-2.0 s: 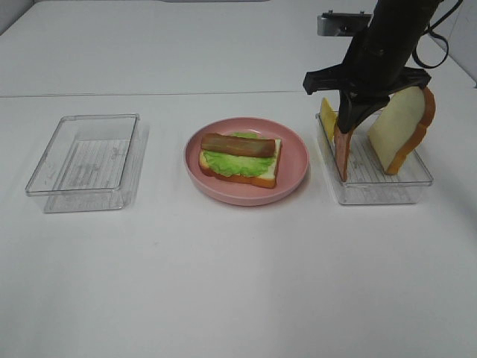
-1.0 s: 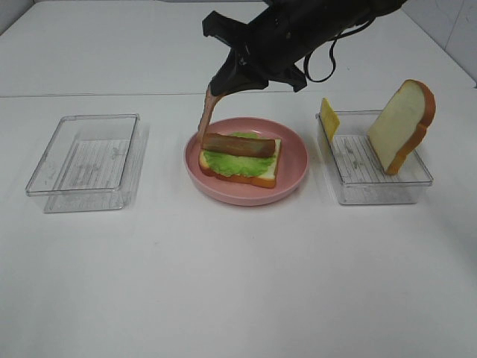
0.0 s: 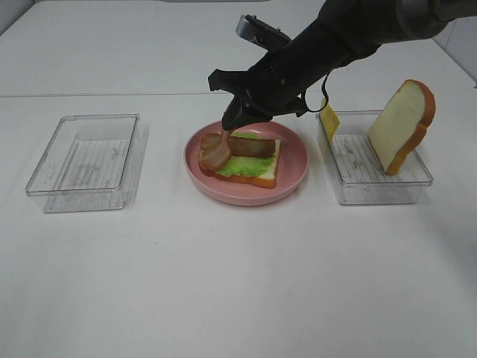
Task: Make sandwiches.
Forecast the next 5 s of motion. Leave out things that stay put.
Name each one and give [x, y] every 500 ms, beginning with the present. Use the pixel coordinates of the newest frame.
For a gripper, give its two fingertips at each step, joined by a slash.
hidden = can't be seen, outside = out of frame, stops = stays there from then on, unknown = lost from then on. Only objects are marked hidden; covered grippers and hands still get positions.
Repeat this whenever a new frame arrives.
bacon strip: [221, 147] [224, 145] [234, 150] stops
black robot gripper: [223, 126]/[227, 131] [237, 128]/[241, 133] [226, 131]/[267, 128] [234, 88]/[288, 90] [273, 88]/[328, 89] [304, 94]/[359, 94] [305, 117]/[355, 123] [302, 124]/[346, 132] [310, 126]/[338, 131] [319, 129]/[331, 129] [323, 130]/[329, 129]

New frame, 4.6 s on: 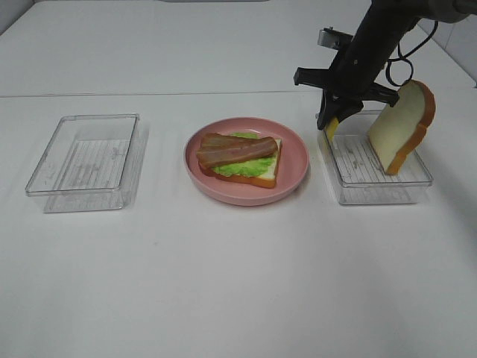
yellow cheese slice: [329, 121] [329, 121] [333, 74] [205, 51] [210, 96] [220, 124] [233, 142] [240, 150] stops
black robot gripper: [320, 130]/[329, 128] [323, 131]/[329, 129] [330, 76]/[335, 74] [203, 47]/[207, 53] [207, 94]/[210, 100] [216, 122]/[219, 128] [233, 135]/[236, 141] [242, 118]/[283, 128] [309, 54]/[368, 65] [348, 63]/[408, 72] [375, 92]/[434, 100]

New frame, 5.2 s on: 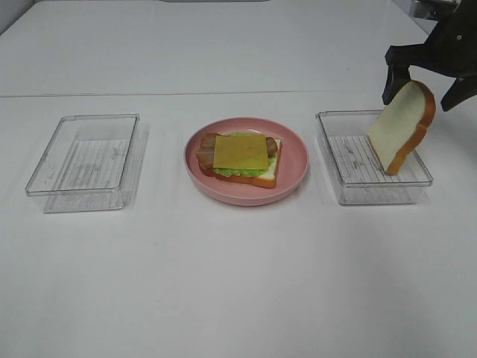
white bread slice: [402, 127] [402, 127] [404, 127] [414, 97] [359, 60] [278, 67] [226, 110] [231, 126] [235, 130] [241, 136] [247, 143]
black robot gripper: [386, 104]/[445, 110] [398, 119]/[420, 117] [401, 120]/[422, 118] [413, 90]/[434, 87] [363, 49]/[379, 57] [284, 54]/[296, 70] [230, 101]/[241, 116] [234, 117]/[246, 132] [239, 119]/[256, 134] [247, 120]/[275, 135] [255, 122]/[294, 135]

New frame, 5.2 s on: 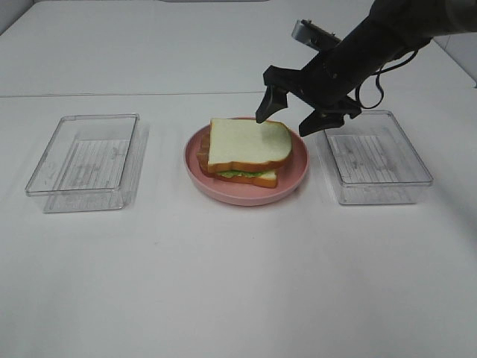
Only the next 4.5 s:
black robot gripper: [259, 122]/[302, 136] [318, 125]/[360, 135] [377, 127]/[419, 135] [436, 130]/[476, 134] outside outside outside outside outside outside

